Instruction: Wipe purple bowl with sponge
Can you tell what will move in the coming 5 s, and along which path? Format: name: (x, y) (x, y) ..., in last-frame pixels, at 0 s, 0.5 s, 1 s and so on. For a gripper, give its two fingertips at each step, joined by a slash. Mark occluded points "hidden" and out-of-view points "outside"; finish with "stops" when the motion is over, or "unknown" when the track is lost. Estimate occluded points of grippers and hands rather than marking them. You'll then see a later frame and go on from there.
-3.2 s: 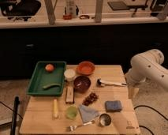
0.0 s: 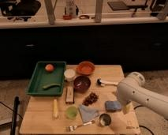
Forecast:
robot's right gripper: (125, 114)/(114, 95) (126, 115)/(114, 97) (127, 116)/(114, 98) (128, 117)/(114, 100) (128, 116)/(114, 100) (125, 115)/(113, 99) (121, 116)/(112, 98) (119, 116)/(112, 98) (118, 116)/(112, 99) (116, 111)/(113, 103) (116, 107)/(115, 106)

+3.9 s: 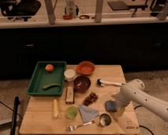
blue sponge: (113, 106) (113, 106) (114, 106) (113, 103) (111, 99) (110, 96) (108, 93) (106, 90) (103, 88) (101, 86) (98, 83)
robot's right gripper: (118, 117)/(112, 99) (116, 112)/(113, 103) (115, 107)/(115, 106) (116, 103)/(115, 102) (115, 98)/(115, 96) (111, 94)/(111, 93) (108, 91)/(107, 90) (105, 87)/(104, 86) (102, 84)/(102, 83) (100, 82)/(99, 81) (98, 79)/(97, 78)

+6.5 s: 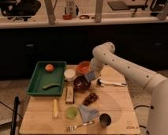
blue sponge: (91, 76) (89, 77) (87, 78) (86, 78) (82, 77) (79, 81) (81, 83) (87, 81) (82, 78) (76, 82) (82, 85)
robot's right gripper: (92, 75)/(91, 75) (90, 77)/(89, 76) (88, 78)/(88, 77) (87, 77)/(87, 76) (82, 76)/(82, 75) (79, 79)/(78, 79) (80, 86)/(79, 85) (88, 81)/(87, 80) (83, 76)/(82, 76) (75, 80)/(75, 80) (81, 85)/(80, 85)

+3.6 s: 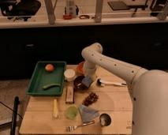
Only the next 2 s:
blue sponge: (88, 80) (81, 77) (75, 83) (84, 85) (85, 80)
robot's right gripper: (88, 80)/(87, 79) (81, 77)/(81, 76) (75, 81)/(74, 81) (83, 85)/(82, 85) (87, 79)/(86, 78)

